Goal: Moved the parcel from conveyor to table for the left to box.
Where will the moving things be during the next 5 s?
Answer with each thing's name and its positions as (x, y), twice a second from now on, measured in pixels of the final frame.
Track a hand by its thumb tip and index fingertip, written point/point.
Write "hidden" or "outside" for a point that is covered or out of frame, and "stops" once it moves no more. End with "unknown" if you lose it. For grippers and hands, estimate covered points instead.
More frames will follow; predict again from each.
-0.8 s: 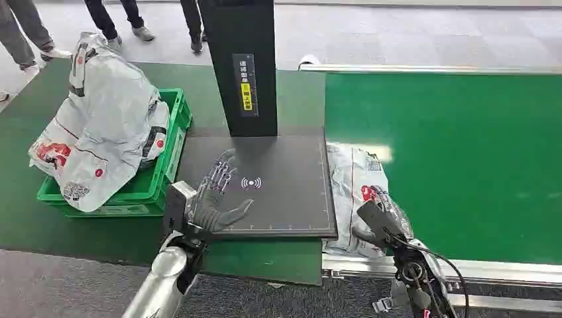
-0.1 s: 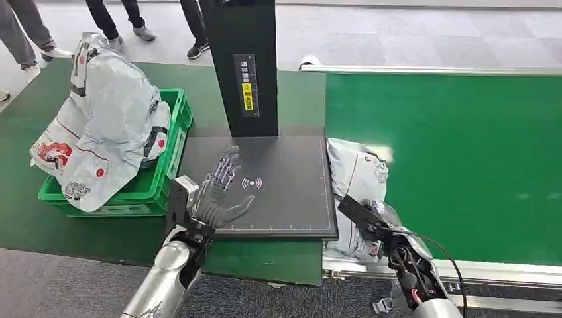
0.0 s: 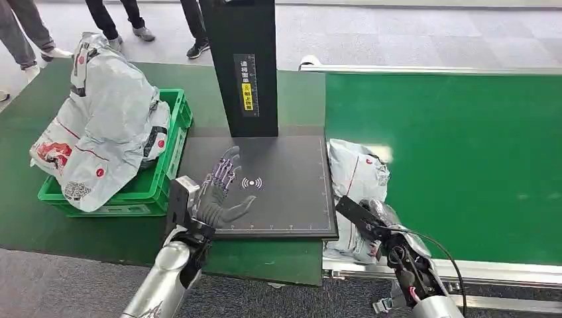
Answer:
white plastic parcel with red print: (358, 201) (375, 192) (397, 161) (347, 176) (304, 191) (291, 199) stops
left robot hand: (255, 197)/(237, 148) (247, 201)/(226, 154) (239, 194)/(213, 148) (227, 186)/(197, 140) (218, 179)/(184, 134) (220, 178)/(185, 133) (224, 176)/(189, 131) (230, 179)/(196, 135) (250, 189)/(229, 149) (269, 199)/(262, 163) (286, 208)/(290, 175)
right robot hand: (361, 227)/(368, 200) (376, 206)/(382, 183) (412, 182)/(421, 164) (361, 188)/(366, 169) (316, 193)/(317, 174) (302, 195)/(299, 174) (297, 198)/(299, 158) (301, 197)/(322, 145) (309, 203)/(333, 154) (316, 209)/(344, 163) (323, 214)/(354, 170)

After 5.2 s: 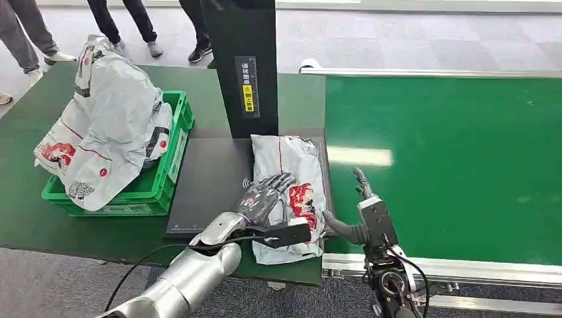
white plastic parcel with red print: (287, 199) (275, 200) (244, 186) (180, 141) (90, 103) (93, 98) (98, 114) (114, 129) (115, 130) (112, 128) (109, 126)
left robot hand: (288, 209)/(294, 178) (278, 206)/(274, 192) (249, 193)/(241, 179) (188, 165)/(178, 150) (106, 133)/(92, 121) (114, 96)/(99, 86) (116, 112)/(102, 103) (125, 125)/(110, 119) (117, 123)/(87, 108) (106, 116)/(56, 90) (94, 110)/(25, 73)
right robot hand: (325, 213)/(357, 170) (330, 217)/(362, 172) (329, 216)/(363, 172) (333, 215)/(366, 172) (334, 218)/(367, 175) (332, 224)/(364, 180) (329, 224)/(360, 179) (328, 220)/(359, 176) (326, 219)/(358, 175) stops

